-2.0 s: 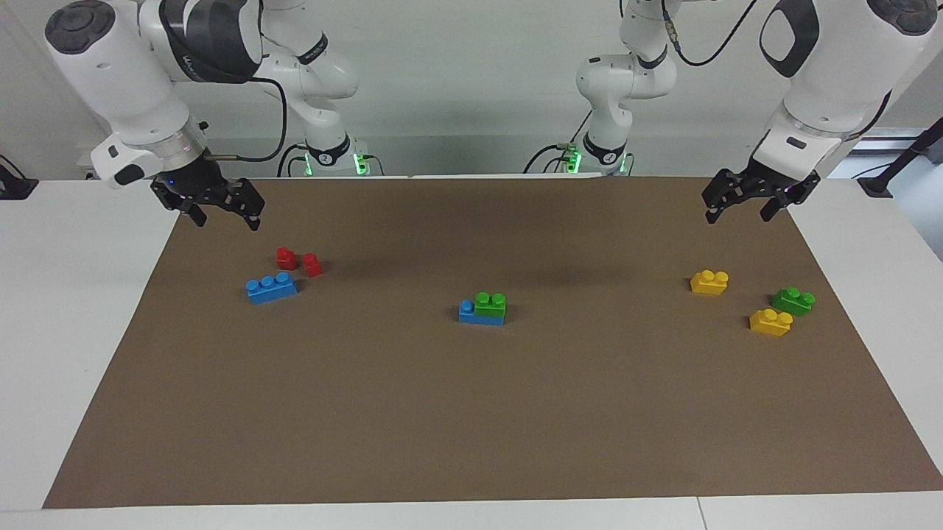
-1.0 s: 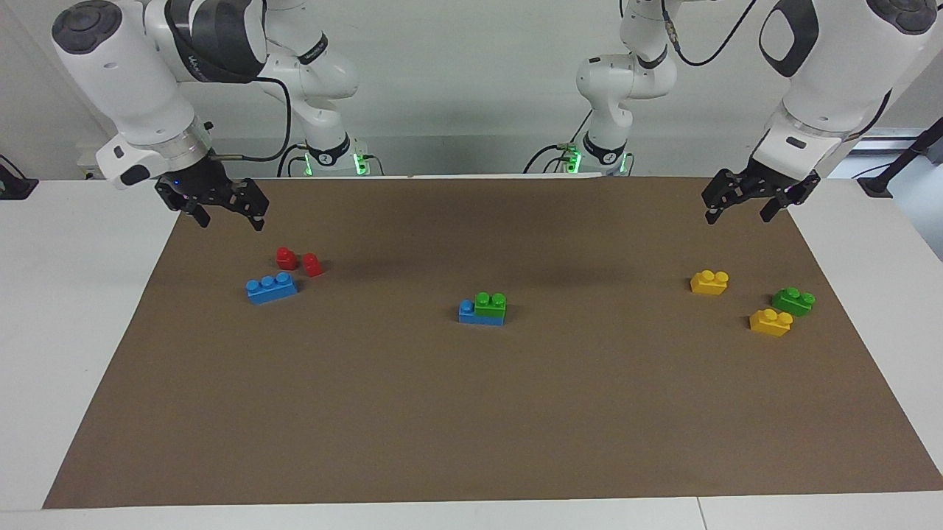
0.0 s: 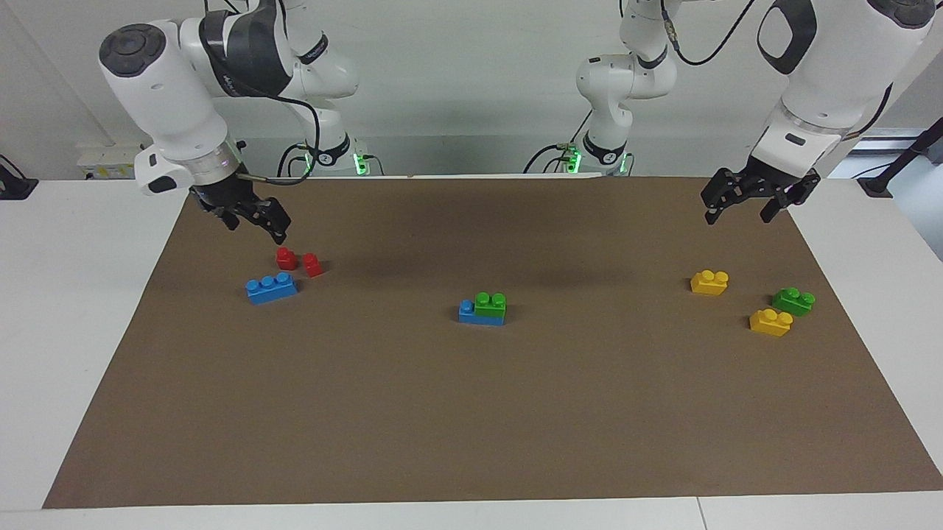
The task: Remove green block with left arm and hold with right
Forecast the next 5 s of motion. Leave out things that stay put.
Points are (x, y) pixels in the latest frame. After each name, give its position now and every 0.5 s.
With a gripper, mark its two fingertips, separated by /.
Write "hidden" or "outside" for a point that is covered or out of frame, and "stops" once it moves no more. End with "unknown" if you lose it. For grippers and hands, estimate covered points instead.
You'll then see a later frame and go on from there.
robot's left gripper: (713, 220)/(765, 218) (713, 227)/(764, 224) (708, 231)/(757, 225) (680, 244)/(719, 230) (622, 253)/(645, 228) (580, 262)/(587, 231) (544, 282)/(542, 249) (526, 294)/(520, 260) (503, 311)/(495, 277) (502, 317)/(495, 282) (499, 314)/(493, 287)
robot's right gripper: (239, 227)/(282, 241) (315, 234)/(339, 259) (375, 245)/(378, 280) (408, 263)/(406, 299) (427, 283)/(425, 318) (442, 289)/(440, 323) (456, 295)/(454, 329) (463, 298)/(461, 330) (467, 309)/(467, 324) stops

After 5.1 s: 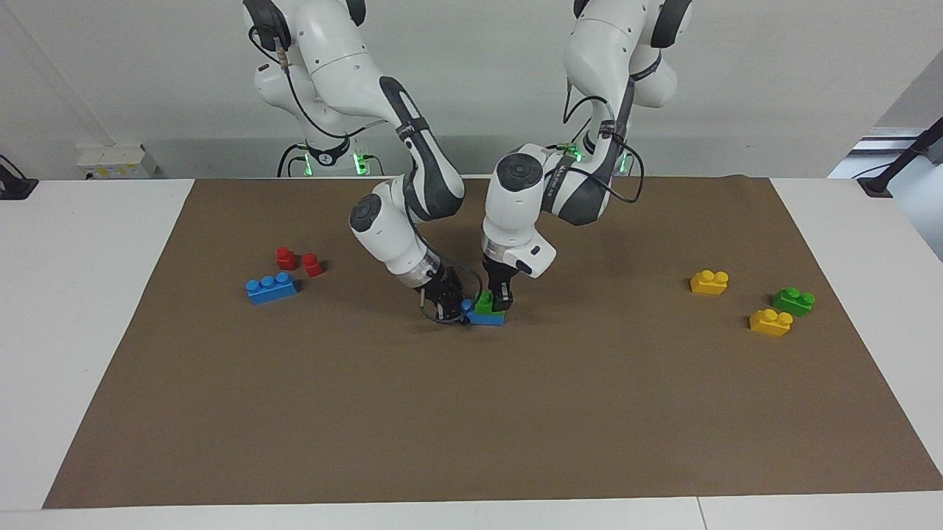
green block: (491, 303) (493, 302) (499, 300) (559, 296) (625, 308) (675, 309) (686, 318) (697, 328) (701, 336) stops
long blue block: (482, 314) (482, 314) (482, 315) (479, 316) (443, 325) (331, 324) (310, 330) (302, 334) stops
robot's left gripper: (497, 312)/(493, 291) (496, 310)/(493, 297) (508, 305)/(505, 293) (566, 301)/(562, 288) (638, 316)/(636, 302) (685, 316)/(687, 303) (702, 321)/(705, 309) (707, 335)/(710, 323) (711, 342)/(713, 331) (707, 348)/(713, 327) (725, 338)/(740, 309)
robot's right gripper: (467, 311)/(467, 323) (467, 311)/(467, 323) (467, 313)/(466, 325) (466, 313)/(465, 326) (430, 326)/(429, 338) (316, 325)/(314, 338) (289, 326)/(285, 339) (292, 333)/(289, 346) (293, 326)/(287, 353) (252, 306)/(253, 340) (232, 259)/(259, 281)

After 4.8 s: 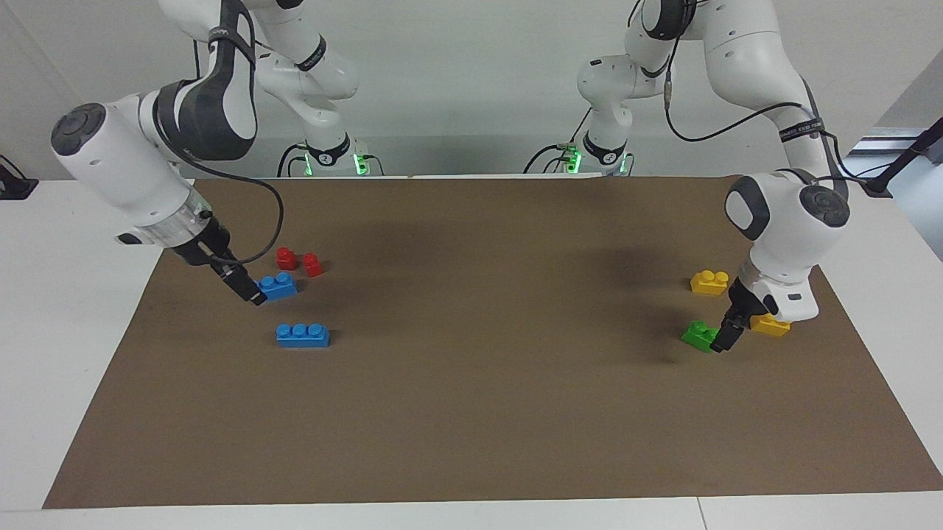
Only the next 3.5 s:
robot's left gripper: (717, 349)/(730, 320) (730, 300)/(755, 276) (733, 240)/(776, 231) (727, 209)/(774, 203) stops
robot's right gripper: (241, 275)/(261, 302) (214, 226)/(256, 235) (216, 212)/(266, 215) (204, 213)/(256, 216) stops

